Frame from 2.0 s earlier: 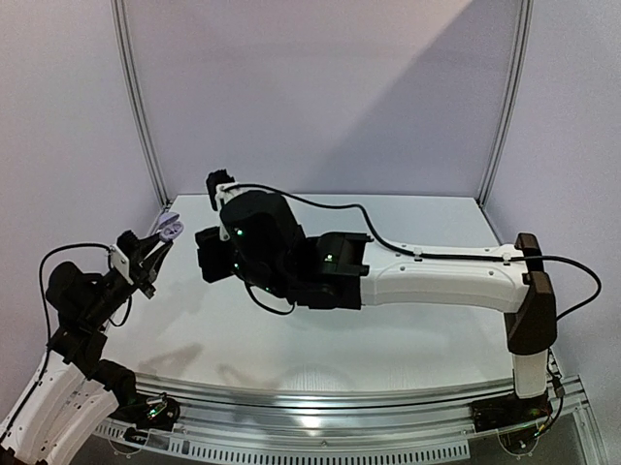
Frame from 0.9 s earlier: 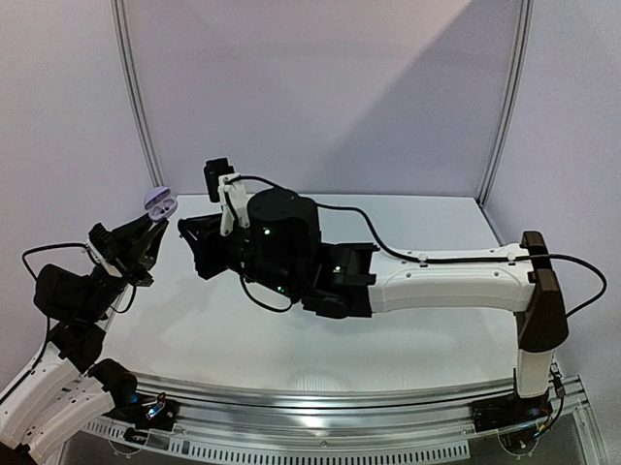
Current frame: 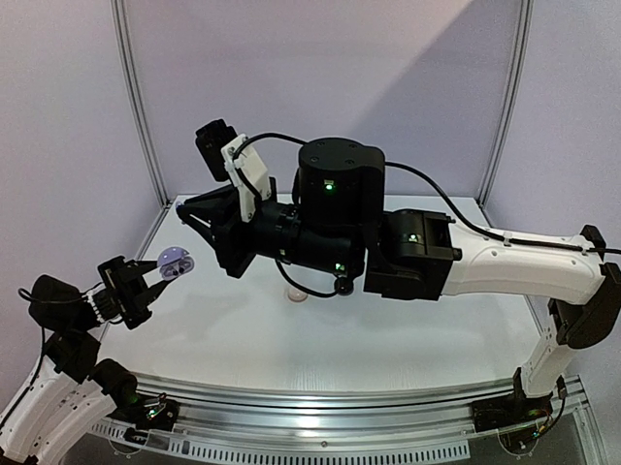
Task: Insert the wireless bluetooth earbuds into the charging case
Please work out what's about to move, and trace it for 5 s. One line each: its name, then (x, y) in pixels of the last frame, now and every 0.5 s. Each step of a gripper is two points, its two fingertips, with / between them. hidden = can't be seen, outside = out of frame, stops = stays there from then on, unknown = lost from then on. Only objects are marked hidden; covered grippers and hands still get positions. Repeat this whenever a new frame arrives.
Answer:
purple charging case: (176, 263) (174, 275) (174, 279) (175, 240) (169, 234) (175, 237) stops
purple earbud: (179, 204) (179, 203) (177, 201) (162, 184) hidden (161, 231) (162, 231) (164, 232) (166, 234) (169, 237) (171, 239)
robot's left gripper: (172, 261)/(178, 273) (171, 273)/(176, 285) (170, 279)/(175, 291) (174, 245)/(177, 256) stops
robot's right gripper: (180, 211)/(185, 207) (180, 209)/(184, 205) (180, 209)/(184, 205) (165, 188)/(170, 183) (155, 242)/(159, 236) (162, 237)/(166, 232) (165, 235)/(169, 230) (168, 235)/(171, 230) (170, 240)/(174, 235) (167, 250)/(178, 234) (164, 248)/(176, 231)

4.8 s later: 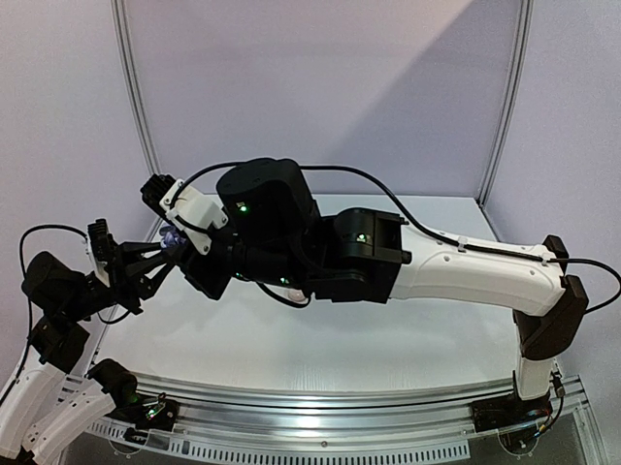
robot's right gripper: (166, 251)/(179, 231) (167, 226)/(172, 219) (168, 225)/(171, 222) (173, 235)/(173, 235) (172, 236)/(174, 232) (171, 250)/(177, 239) (174, 250)/(180, 239) (172, 249)/(177, 240) (174, 243)/(178, 236) (175, 225)/(181, 219) (184, 196)/(190, 191)

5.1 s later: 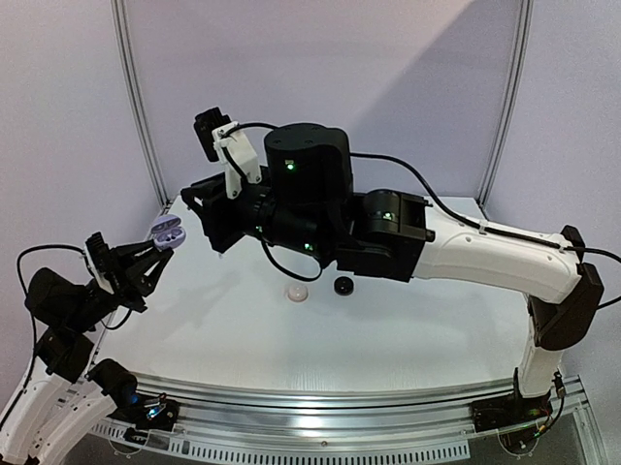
purple charging case: (168, 232) (165, 237) (162, 232) (161, 230) (163, 229) (163, 224) (165, 222) (168, 222) (172, 228) (179, 238) (183, 244)
purple earbud: (163, 237) (163, 244) (160, 238) (159, 237) (161, 236) (161, 232) hidden hidden hidden hidden (177, 248)
robot's left gripper: (166, 240)/(171, 249) (161, 242)/(169, 251) (158, 236)/(166, 243) (157, 234)/(165, 242) (159, 233)/(167, 241) (159, 230)/(167, 237) (159, 229)/(168, 236) (163, 228)/(170, 236) (162, 227)/(168, 234) (176, 244)/(180, 252) (182, 252)/(184, 261)
robot's right gripper: (186, 192)/(193, 188) (174, 200)/(181, 198) (166, 218)/(172, 216) (169, 215)/(176, 213) (169, 219)/(176, 217) (168, 216)/(174, 214) (166, 215)/(174, 213) (160, 220)/(177, 215) (173, 226)/(196, 217) (187, 199)/(196, 194) (182, 218)/(183, 217)

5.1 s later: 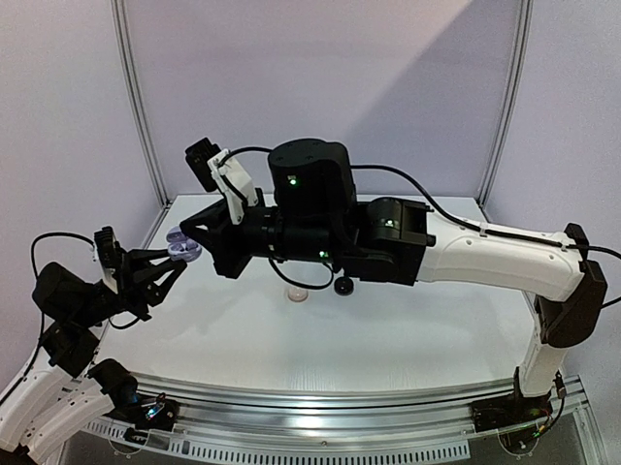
purple charging case: (183, 244) (185, 248) (185, 244) (158, 202) (159, 195) (156, 193) (163, 195) (171, 198) (221, 181) (277, 163) (277, 174)
purple earbud: (178, 248) (180, 251) (180, 247) (161, 198) (163, 191) (161, 188) (168, 190) (176, 193) (225, 176) (280, 158) (280, 170)
robot's left gripper: (182, 252)/(185, 261) (185, 256)/(186, 265) (184, 254)/(186, 263) (160, 213)/(158, 221) (163, 207)/(160, 214) (160, 205)/(157, 212) (162, 202)/(156, 217) (173, 205)/(166, 234) (195, 211)/(203, 228) (206, 210)/(226, 216) (212, 230)/(230, 237)
robot's right gripper: (183, 226)/(184, 226) (188, 237)/(188, 237) (176, 214)/(195, 197) (185, 235)/(208, 205) (164, 220)/(173, 206) (160, 214)/(165, 206) (162, 216)/(166, 209) (174, 217)/(179, 210) (228, 174)/(234, 169) (279, 173)/(284, 169) (280, 184)/(285, 180)

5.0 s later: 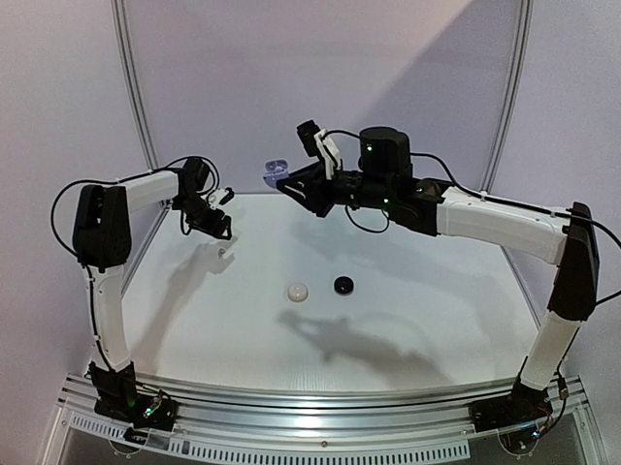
purple charging case: (277, 173) (278, 175) (278, 175) (279, 176) (281, 183) (290, 190) stops
purple earbud: (279, 170) (280, 171) (281, 171) (282, 172) (284, 179) (293, 186) stops
purple earbud: (221, 253) (221, 253) (221, 253) (221, 254) (223, 269) (242, 300) (253, 304) stops
robot's left gripper: (212, 230)/(230, 237) (213, 250)/(226, 254) (215, 248)/(225, 251) (219, 249)/(223, 250) (217, 263)/(221, 264) (244, 297)/(247, 299) (245, 293)/(260, 303) (234, 276)/(228, 295) (251, 287)/(238, 306) (255, 297)/(243, 312) (250, 300)/(244, 308)
robot's right gripper: (280, 184)/(285, 180) (281, 186)/(285, 183) (281, 185)/(286, 182) (282, 185)/(287, 182) (284, 193)/(289, 190) (292, 199)/(297, 197) (296, 200)/(302, 197) (294, 202)/(299, 199) stops

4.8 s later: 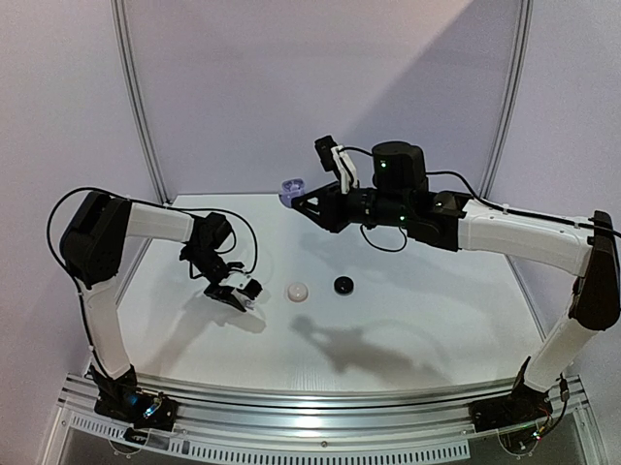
purple charging case: (292, 193) (293, 194) (291, 202) (289, 210) (282, 219) (261, 229) (249, 228) (247, 228) stops
purple earbud: (295, 189) (296, 190) (293, 198) (290, 207) (283, 216) (261, 227) (248, 227) (246, 226) hidden hidden hidden
purple earbud: (248, 304) (248, 306) (243, 291) (237, 276) (234, 260) (237, 241) (237, 231) stops
robot's left gripper: (252, 299)/(244, 310) (250, 300)/(244, 308) (248, 301)/(245, 306) (242, 294)/(240, 298) (228, 259)/(228, 262) (230, 242)/(230, 243) (231, 229)/(232, 232) (234, 231)/(235, 235) (234, 229)/(235, 233) (234, 232)/(235, 236) (233, 234)/(234, 237)
robot's right gripper: (294, 204)/(299, 201) (294, 204)/(299, 202) (294, 205)/(299, 202) (300, 214)/(306, 211) (286, 230)/(290, 223) (271, 242)/(273, 233) (258, 236)/(259, 226) stops

